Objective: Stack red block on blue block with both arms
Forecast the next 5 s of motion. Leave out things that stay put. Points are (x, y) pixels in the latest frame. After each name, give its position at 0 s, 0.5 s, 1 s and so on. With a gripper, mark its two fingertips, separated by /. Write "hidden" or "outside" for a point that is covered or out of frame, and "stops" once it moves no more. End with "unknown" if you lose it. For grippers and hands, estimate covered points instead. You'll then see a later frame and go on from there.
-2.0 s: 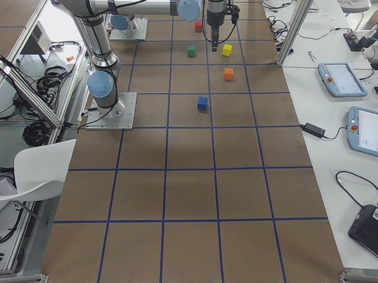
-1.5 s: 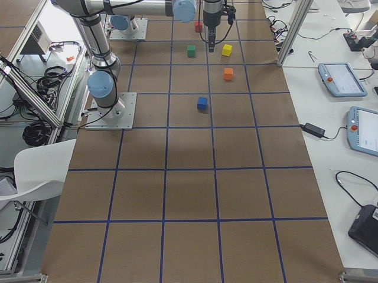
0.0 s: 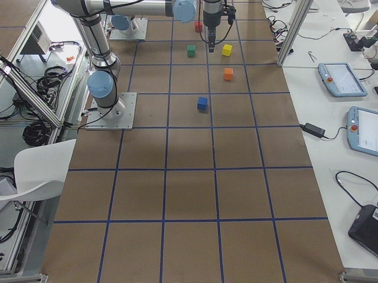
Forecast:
red block: (198, 27) (198, 27) (198, 27) (199, 26) (199, 25) (199, 25) (201, 27) (203, 31) (203, 39) (198, 53) (197, 61)
left gripper: outside outside outside (199, 28)/(199, 22) (199, 27)/(199, 23) (200, 27)/(200, 23) (201, 29)/(201, 25) (203, 33)/(203, 29) (202, 42)/(202, 38) (198, 55)/(198, 51) (196, 64)/(197, 59)

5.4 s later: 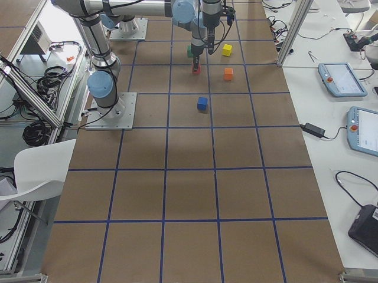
left gripper: (196, 71)/(196, 67) (196, 67)/(197, 62) (198, 61)/(198, 55) (206, 35)/(206, 29) outside outside outside outside outside outside outside
right gripper: (210, 54)/(210, 47) (210, 54)/(210, 47) (210, 54)/(210, 47) (207, 55)/(207, 48) (204, 59)/(204, 52) (201, 63)/(201, 57) (198, 67)/(198, 60) (197, 69)/(197, 64) (196, 72)/(196, 67) (199, 73)/(199, 69) (202, 75)/(202, 71)

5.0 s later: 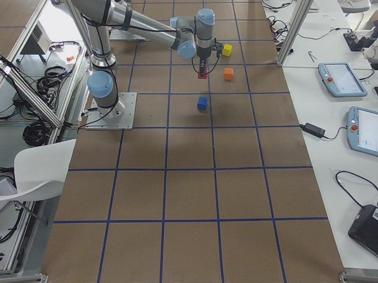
red block: (203, 73) (203, 81) (203, 88) (203, 96) stops
right gripper: (202, 75)/(203, 71) (202, 83)/(203, 78) (203, 91)/(203, 86) (203, 98)/(203, 93) (203, 100)/(203, 93) (204, 101)/(204, 94) (206, 100)/(206, 93) (208, 84)/(208, 77) (207, 67)/(207, 60) (205, 59)/(205, 52) (207, 58)/(207, 51)

